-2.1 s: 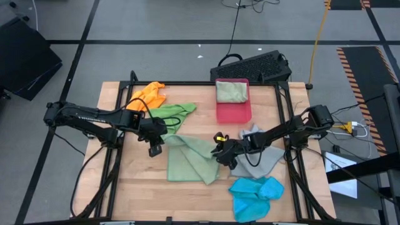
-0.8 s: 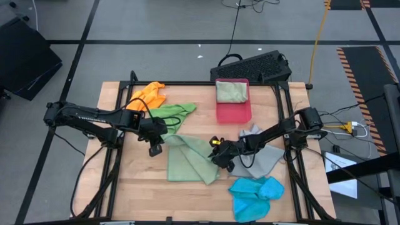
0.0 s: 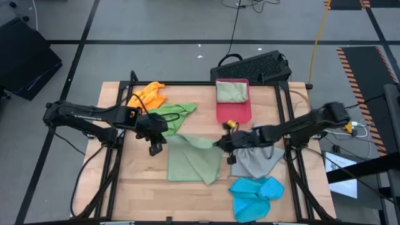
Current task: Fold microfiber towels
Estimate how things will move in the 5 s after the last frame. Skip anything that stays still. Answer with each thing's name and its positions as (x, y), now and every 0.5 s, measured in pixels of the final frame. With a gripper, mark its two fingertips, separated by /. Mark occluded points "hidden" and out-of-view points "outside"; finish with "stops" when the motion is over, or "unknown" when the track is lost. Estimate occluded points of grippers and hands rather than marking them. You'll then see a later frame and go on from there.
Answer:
pale green towel with white tag: (193, 159) (198, 152) (199, 155) stops
robot's left gripper: (166, 142)/(166, 142) (167, 133)/(167, 134) (170, 134)/(170, 135) (168, 149)/(167, 158) (174, 152)/(173, 159) (175, 157)/(174, 164) (176, 153)/(175, 160) (172, 153)/(171, 160) (174, 153)/(172, 159) (175, 154)/(174, 161) (176, 155)/(175, 159)
robot's right gripper: (213, 144)/(213, 144) (229, 126)/(229, 126) (223, 135)/(223, 135) (221, 154)/(221, 154) stops

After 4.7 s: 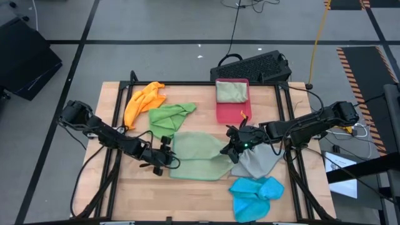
pale green towel with white tag: (199, 156) (199, 157) (199, 157) (195, 153) (190, 147) (185, 142) (186, 142) (187, 145) stops
robot's left gripper: (176, 154)/(174, 159) (176, 156)/(175, 159) (173, 153)/(173, 153) (170, 139)/(170, 139) (148, 134)/(148, 134) (150, 114)/(150, 114) (155, 124)/(156, 124) (155, 136)/(155, 136) (156, 135)/(156, 135) (153, 128)/(153, 128) (155, 136)/(155, 137)
robot's right gripper: (220, 152)/(220, 152) (220, 152)/(220, 152) (221, 151)/(221, 151) (226, 139)/(226, 139) (231, 132)/(231, 132) (209, 109)/(209, 109) (209, 117)/(209, 117) (217, 128)/(217, 128) (213, 131)/(213, 131) (214, 132)/(214, 132) (214, 135)/(214, 135)

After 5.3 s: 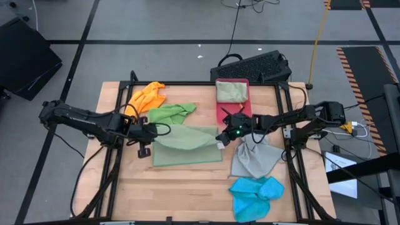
pale green towel with white tag: (187, 145) (187, 145) (187, 145) (187, 146) (187, 146) (187, 146) (187, 149) (188, 149) (186, 155) stops
robot's left gripper: (154, 141)/(154, 141) (154, 146)/(154, 146) (154, 147)/(154, 148) (156, 151)/(157, 153) (164, 145)/(165, 148) (163, 155)/(164, 157) (162, 166)/(164, 169) (165, 162)/(166, 165) (157, 174)/(158, 176) (171, 164)/(171, 166) (177, 159)/(177, 161)
robot's right gripper: (215, 138)/(215, 138) (217, 141)/(217, 141) (217, 144)/(217, 144) (216, 147)/(218, 145) (212, 141)/(214, 140) (212, 142)/(213, 141) (211, 145)/(211, 145) (207, 138)/(207, 138) (214, 139)/(214, 139) (212, 136)/(212, 136) (227, 148)/(227, 148)

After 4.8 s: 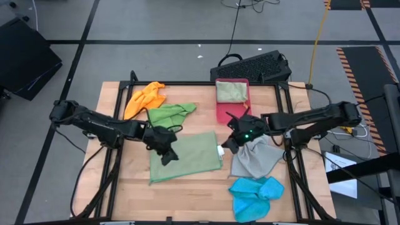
pale green towel with white tag: (186, 156) (186, 156) (186, 156) (186, 156) (186, 156) (186, 156) (186, 156) (186, 156) (185, 157) (183, 160) (181, 164)
robot's left gripper: (177, 158)/(178, 160) (173, 157)/(175, 159) (163, 157)/(166, 159) (165, 149)/(166, 152) (169, 134)/(170, 137) (180, 153)/(180, 157) (195, 170)/(196, 176) (217, 167)/(219, 178) (219, 157)/(222, 169) (217, 161)/(218, 162) (211, 187)/(211, 188)
robot's right gripper: (221, 146)/(221, 146) (227, 147)/(227, 147) (231, 152)/(231, 152) (227, 140)/(227, 140) (223, 127)/(223, 127) (218, 141)/(219, 138) (227, 156)/(228, 153) (236, 161)/(237, 157) (239, 163)/(240, 159) (238, 162)/(238, 158) (230, 168)/(230, 162)

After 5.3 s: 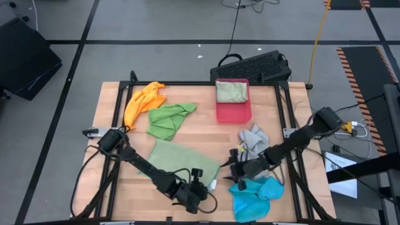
pale green towel with white tag: (179, 167) (178, 167) (178, 167) (180, 168) (186, 166) (194, 160) (201, 155) (202, 157) (198, 166) stops
robot's left gripper: (207, 190)/(207, 190) (201, 189)/(201, 189) (199, 188)/(199, 188) (200, 187)/(200, 188) (203, 179)/(203, 179) (206, 152)/(206, 152) (202, 147)/(202, 148) (198, 180)/(198, 181) (198, 185)/(198, 186) stops
robot's right gripper: (222, 177)/(220, 167) (216, 179)/(212, 169) (214, 173)/(212, 170) (215, 172)/(215, 172) (221, 178)/(221, 178) (221, 146)/(221, 145) (222, 141)/(222, 141) (218, 182)/(218, 182) (217, 186)/(217, 185) (226, 192)/(224, 183) (217, 186)/(217, 175)

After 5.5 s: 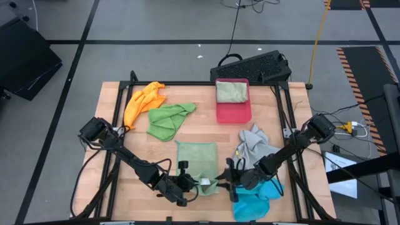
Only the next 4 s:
robot's left gripper: (199, 183)/(199, 184) (197, 190)/(197, 190) (192, 190)/(192, 190) (191, 181)/(191, 182) (192, 169)/(192, 170) (192, 155)/(192, 155) (192, 151)/(192, 151) (195, 166)/(195, 166) (188, 158)/(189, 159)
robot's right gripper: (214, 185)/(214, 180) (220, 189)/(220, 189) (220, 187)/(220, 187) (216, 177)/(216, 177) (212, 166)/(212, 166) (212, 154)/(212, 153) (214, 148)/(214, 148) (212, 161)/(212, 161) (212, 158)/(212, 158)

